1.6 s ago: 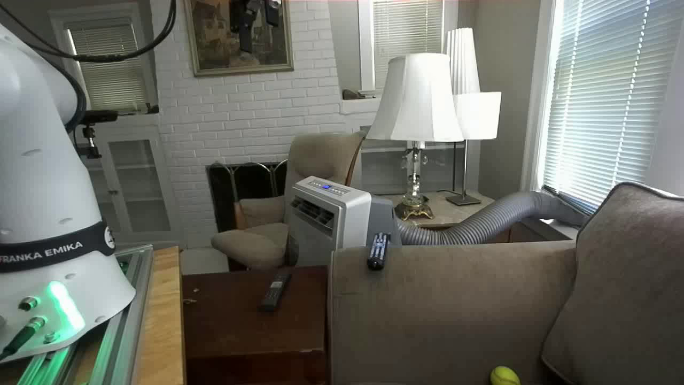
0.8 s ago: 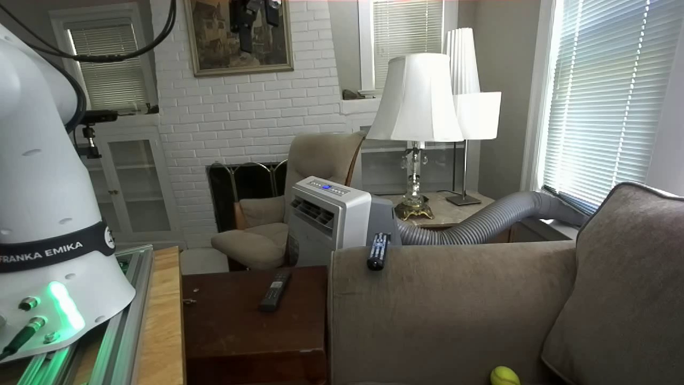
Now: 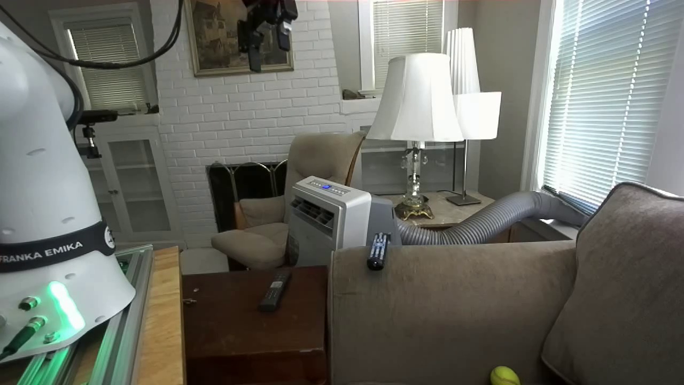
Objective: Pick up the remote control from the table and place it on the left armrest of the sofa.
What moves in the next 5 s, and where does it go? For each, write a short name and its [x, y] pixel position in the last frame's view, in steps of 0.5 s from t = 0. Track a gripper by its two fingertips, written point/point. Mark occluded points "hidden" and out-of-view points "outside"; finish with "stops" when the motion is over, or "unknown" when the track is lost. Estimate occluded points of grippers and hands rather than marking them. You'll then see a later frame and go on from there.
gripper: [285, 48]/[259, 70] [308, 116]/[276, 128] [306, 157]/[273, 165] [285, 184]/[252, 191] [284, 186]/[252, 192] [275, 223]/[244, 226] [270, 253]/[240, 255] [273, 261]/[245, 265] [280, 264]/[252, 268] [282, 277]/[256, 280] [282, 281]/[259, 282]

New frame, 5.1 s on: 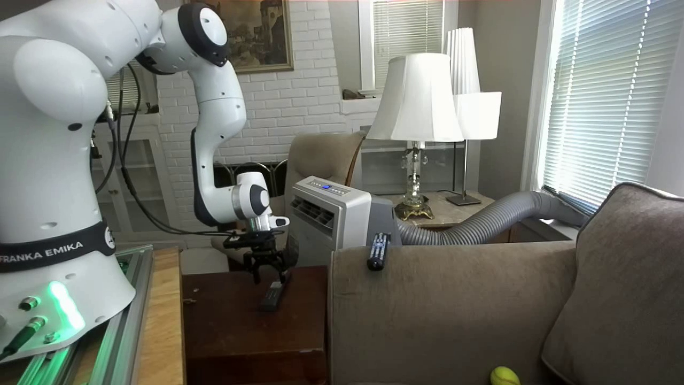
dark grey remote control: [275, 291] [275, 291] [275, 291] [275, 291] [276, 290] [288, 270] [305, 239] [333, 207] [340, 201] [375, 197] [408, 200]
gripper: [282, 282]/[259, 283] [288, 284]/[264, 285] [292, 282]/[267, 285] [288, 288]/[269, 290] [285, 290]/[271, 291] [294, 270]/[280, 272] [315, 238]/[301, 240] [345, 203]/[331, 207] [348, 198]/[334, 202] [387, 191]/[372, 196] [420, 196]/[403, 201]

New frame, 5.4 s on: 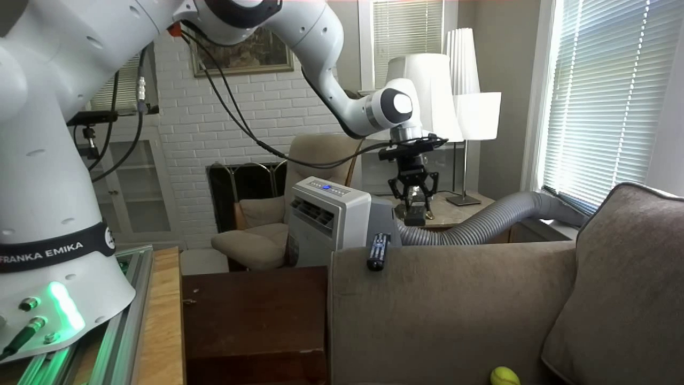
dark grey remote control: [416, 212] [422, 225] [431, 235] [439, 242] [439, 247] [437, 251] [433, 251] [429, 251] stops
gripper: [428, 210]/[411, 212] [431, 224]/[414, 226] [441, 237]/[423, 238] [447, 242]/[429, 243] [448, 247]/[430, 248] [446, 250]/[428, 251] [440, 251]/[423, 252] [439, 252]/[422, 252] [437, 249]/[416, 249] [435, 236]/[406, 237] [439, 188]/[412, 192]

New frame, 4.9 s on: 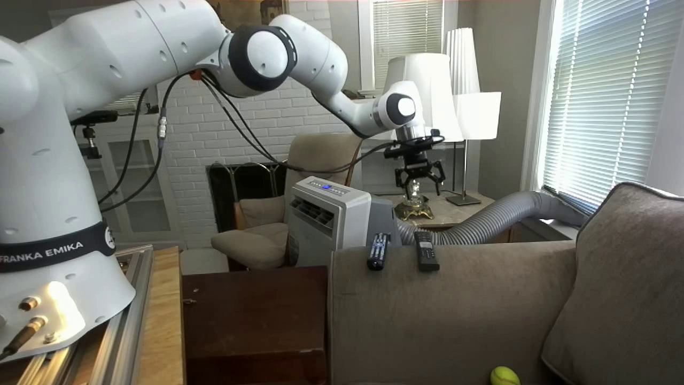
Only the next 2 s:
gripper: [439, 195]/[412, 199] [436, 152]/[412, 158] [421, 141]/[402, 148] [407, 147]/[385, 151] [383, 164]/[363, 164]

